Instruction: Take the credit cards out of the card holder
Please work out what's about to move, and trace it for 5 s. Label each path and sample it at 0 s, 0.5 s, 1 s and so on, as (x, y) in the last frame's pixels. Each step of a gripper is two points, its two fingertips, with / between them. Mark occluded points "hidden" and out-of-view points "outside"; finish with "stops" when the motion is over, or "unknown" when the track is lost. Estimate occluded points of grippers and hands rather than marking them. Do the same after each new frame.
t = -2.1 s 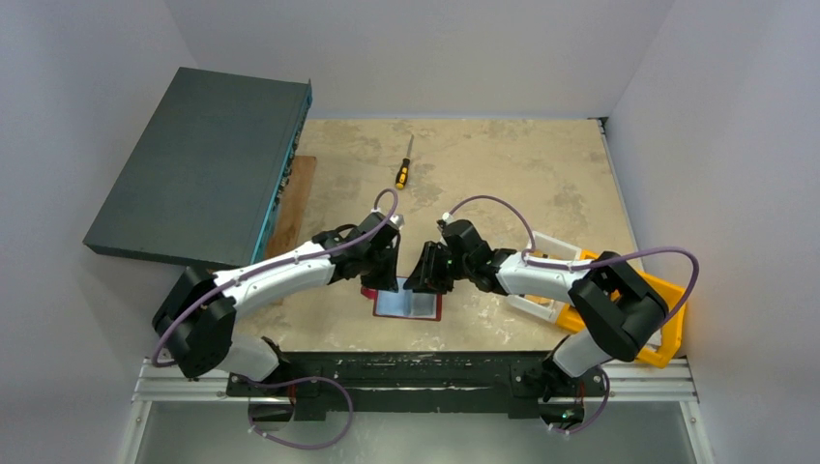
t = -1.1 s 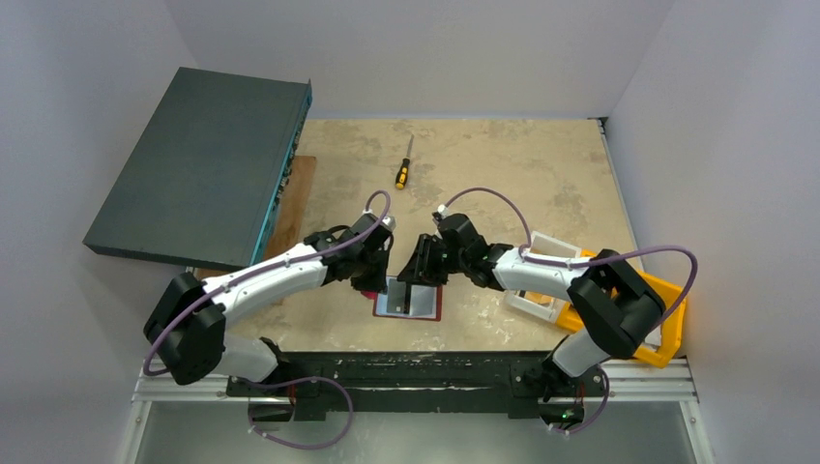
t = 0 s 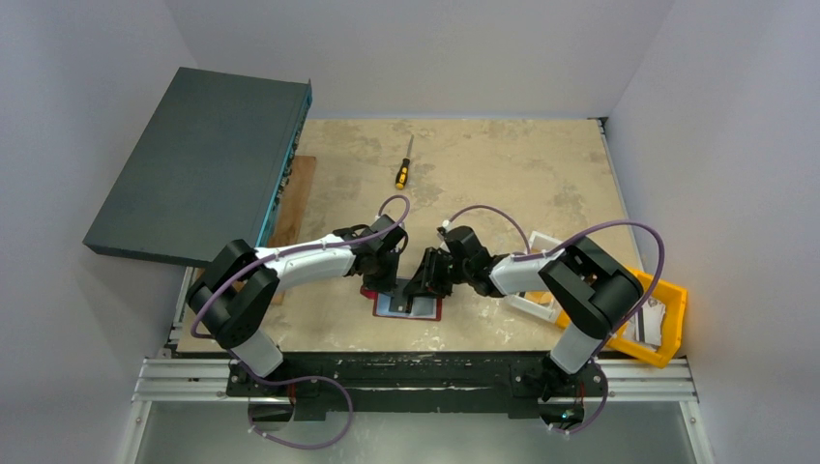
black credit card: (401, 296) (401, 296) (402, 295) (410, 295) (418, 293) (428, 285) (437, 278) (468, 255) hidden hidden (592, 295)
robot's left gripper: (392, 293)/(393, 293) (392, 293)/(393, 293) (392, 293)/(393, 293) (393, 293)/(394, 293) (393, 293)/(394, 293) (391, 293)/(392, 293) (393, 273)/(403, 273) (390, 270)/(405, 272) (389, 271)/(404, 275) (386, 275)/(401, 278) (385, 277)/(399, 281)
robot's right gripper: (405, 290)/(411, 293) (408, 291)/(411, 293) (410, 292)/(411, 293) (417, 292)/(418, 292) (429, 290)/(430, 291) (437, 290)/(438, 291) (440, 283)/(441, 283) (467, 252)/(469, 252) (528, 244)/(530, 245) (589, 259)/(590, 261) (607, 271)/(609, 273)

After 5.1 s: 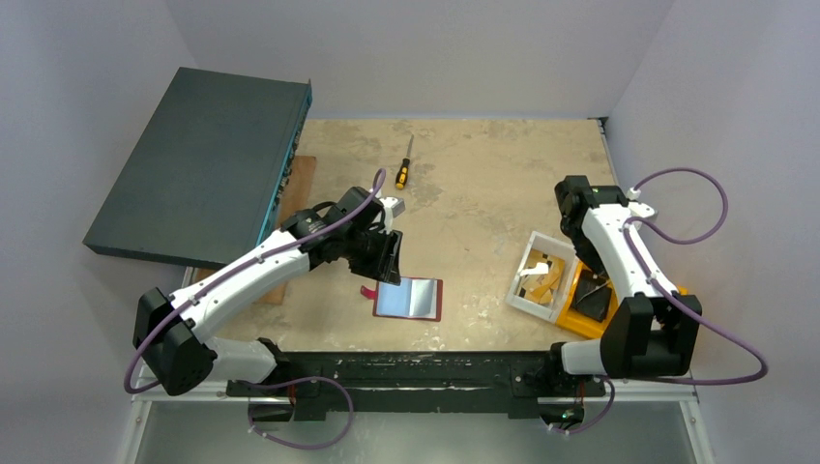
robot's left gripper: (385, 277)/(399, 281) (383, 275)/(400, 280) (363, 285)/(387, 288) (359, 286)/(380, 288) (363, 289)/(381, 290) (375, 291)/(381, 292) (377, 292)/(381, 292) (377, 292)/(381, 292) (378, 292)/(381, 292) (380, 293)/(383, 293) (383, 294)/(388, 294)
robot's right gripper: (605, 270)/(612, 276) (589, 253)/(615, 274) (519, 226)/(552, 243) (438, 251)/(464, 255) (423, 282)/(447, 285) (418, 286)/(435, 289) (408, 282)/(424, 287) (403, 275)/(418, 282) (397, 273)/(410, 280) (393, 279)/(405, 288) (394, 281)/(403, 288)

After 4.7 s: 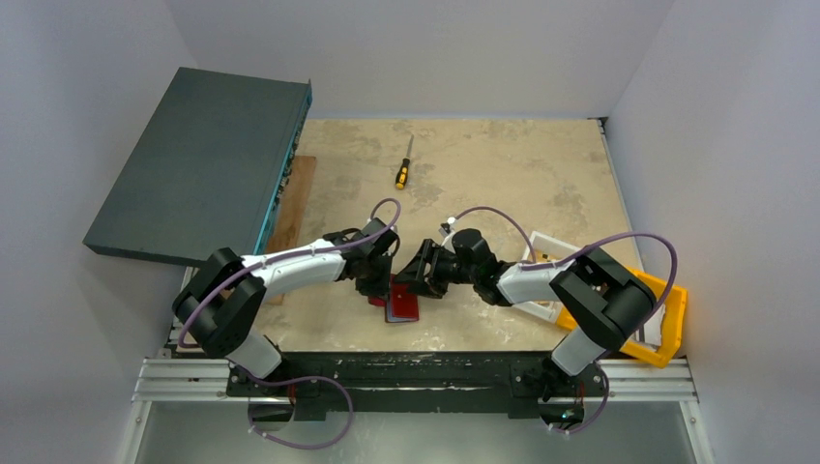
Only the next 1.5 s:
robot's left gripper: (385, 297)/(388, 297) (379, 293)/(383, 293) (374, 292)/(378, 293) (378, 281)/(382, 281)

